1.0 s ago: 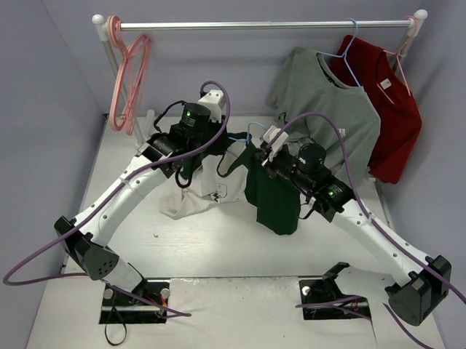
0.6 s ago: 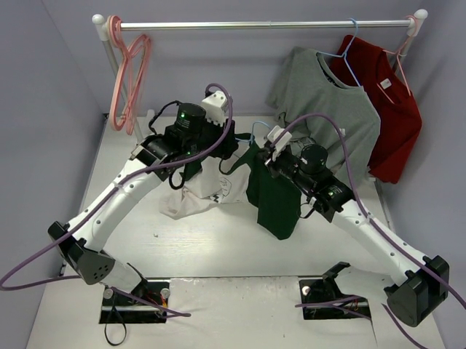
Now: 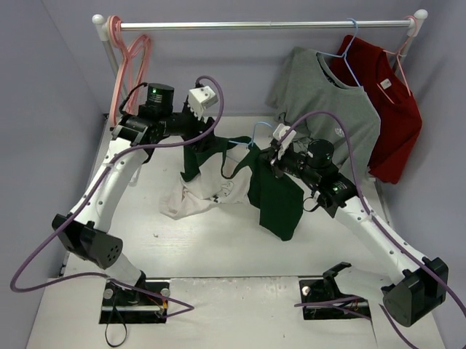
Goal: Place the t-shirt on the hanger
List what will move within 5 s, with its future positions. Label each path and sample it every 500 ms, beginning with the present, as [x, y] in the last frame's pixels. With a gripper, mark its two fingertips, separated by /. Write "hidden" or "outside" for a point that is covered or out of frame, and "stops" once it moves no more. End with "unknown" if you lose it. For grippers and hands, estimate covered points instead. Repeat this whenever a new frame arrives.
green and white t-shirt: [237, 182] [239, 182] [241, 182] [247, 184] [230, 174] [219, 116] [211, 132] [201, 138] [196, 139] [196, 143] [198, 144]
light blue hanger: [248, 148] [249, 149] [248, 149] [250, 144] [237, 125] [228, 45] [210, 52] [188, 51] [187, 51] [189, 62] [191, 64]
robot's left gripper: [210, 131]/[219, 143] [219, 141]/[223, 155] [221, 151]/[222, 156] [221, 161]/[221, 161] [206, 143]/[206, 144] [193, 75]/[194, 76] [187, 83]/[188, 84] [172, 80]/[173, 80] [177, 76]/[178, 76] [163, 83]/[185, 90] [128, 138]/[155, 142]
robot's right gripper: [256, 154]/[257, 153] [258, 155]/[259, 154] [255, 155]/[256, 154] [258, 150]/[259, 149] [277, 141]/[289, 128] [301, 107]/[323, 93] [304, 106]/[327, 94] [302, 112]/[325, 100] [302, 118]/[324, 106] [300, 131]/[324, 120] [313, 140]/[345, 134]

